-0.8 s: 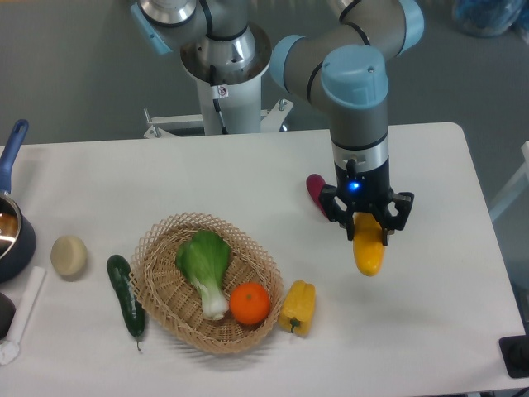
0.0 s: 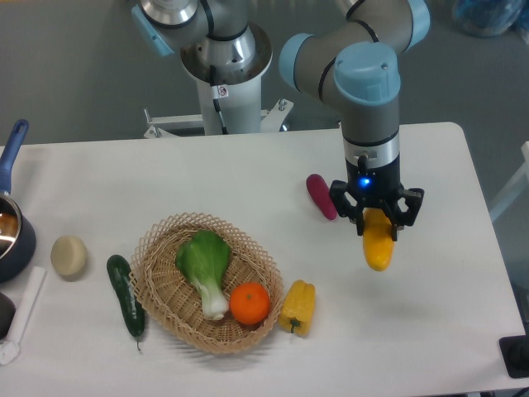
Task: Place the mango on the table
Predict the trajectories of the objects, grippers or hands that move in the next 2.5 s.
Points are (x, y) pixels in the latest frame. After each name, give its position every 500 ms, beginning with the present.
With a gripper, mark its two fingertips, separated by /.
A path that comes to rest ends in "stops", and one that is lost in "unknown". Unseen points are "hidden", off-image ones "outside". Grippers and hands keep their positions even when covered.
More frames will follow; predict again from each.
yellow mango: (378, 238) (378, 246) (380, 261) (386, 289) (390, 307) (388, 310)
gripper: (390, 237)/(367, 234) (393, 237)/(370, 234) (385, 254)/(364, 251) (398, 287)/(377, 288) (397, 300)/(377, 300) (408, 299)/(367, 299)

